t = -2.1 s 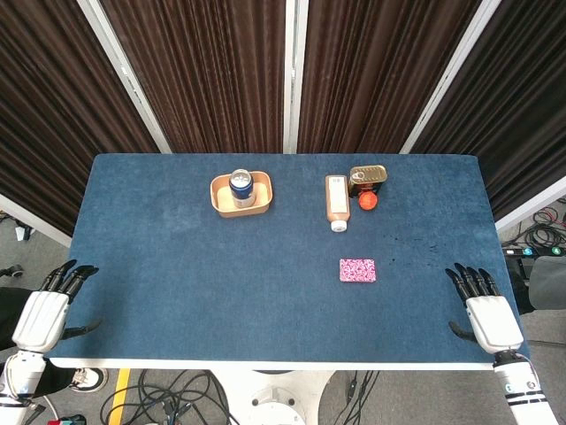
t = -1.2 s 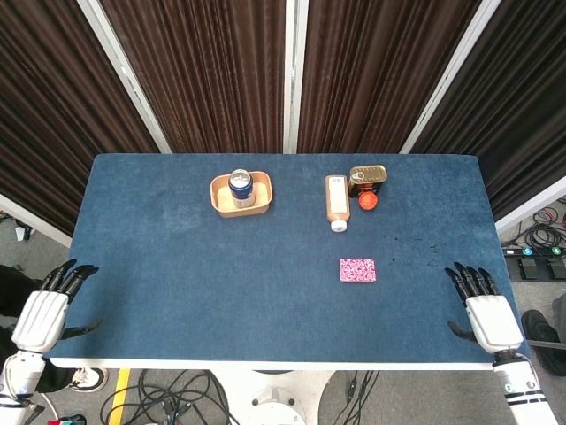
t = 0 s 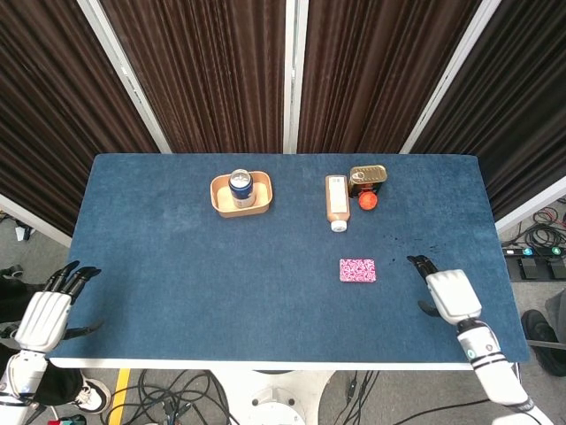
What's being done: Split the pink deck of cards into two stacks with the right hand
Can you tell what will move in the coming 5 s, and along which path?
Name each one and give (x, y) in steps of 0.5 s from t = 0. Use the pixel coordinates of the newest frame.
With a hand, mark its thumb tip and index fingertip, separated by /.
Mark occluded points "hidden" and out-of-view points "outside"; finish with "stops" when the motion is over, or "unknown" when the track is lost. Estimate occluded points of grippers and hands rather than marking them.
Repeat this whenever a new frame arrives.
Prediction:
pink patterned card stack: (357, 270) (357, 270) (357, 270) (357, 270) (357, 270) (357, 270) (357, 270) (357, 270) (357, 268) (343, 268) (309, 276)
right robot hand: (418, 302)/(408, 257) (388, 291)/(375, 250) (371, 287)/(358, 251) (362, 284)/(349, 252) (361, 283)/(350, 253) (361, 282)/(350, 254) (361, 282)/(350, 254) (361, 282)/(350, 254) (362, 281)/(351, 252) (348, 280)/(335, 251) (313, 288)/(298, 260)

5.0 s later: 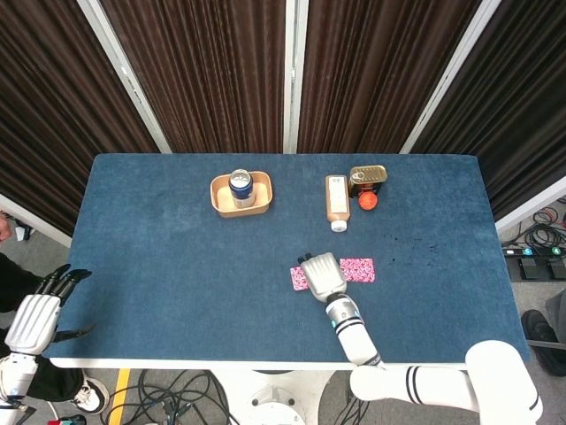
pink patterned card stack: (357, 270) (357, 270) (357, 270) (357, 270) (357, 270) (357, 270) (357, 270) (357, 270) (356, 268) (349, 286) (346, 304)
right robot hand: (313, 288)/(298, 260) (312, 290)/(295, 259) (331, 286)/(315, 248) (357, 282)/(342, 245) (359, 282)/(345, 250) (358, 282)/(346, 252) (357, 282)/(346, 253) (358, 282)/(347, 252) (357, 281)/(345, 251) (351, 298)/(336, 269) (349, 316)/(332, 288)

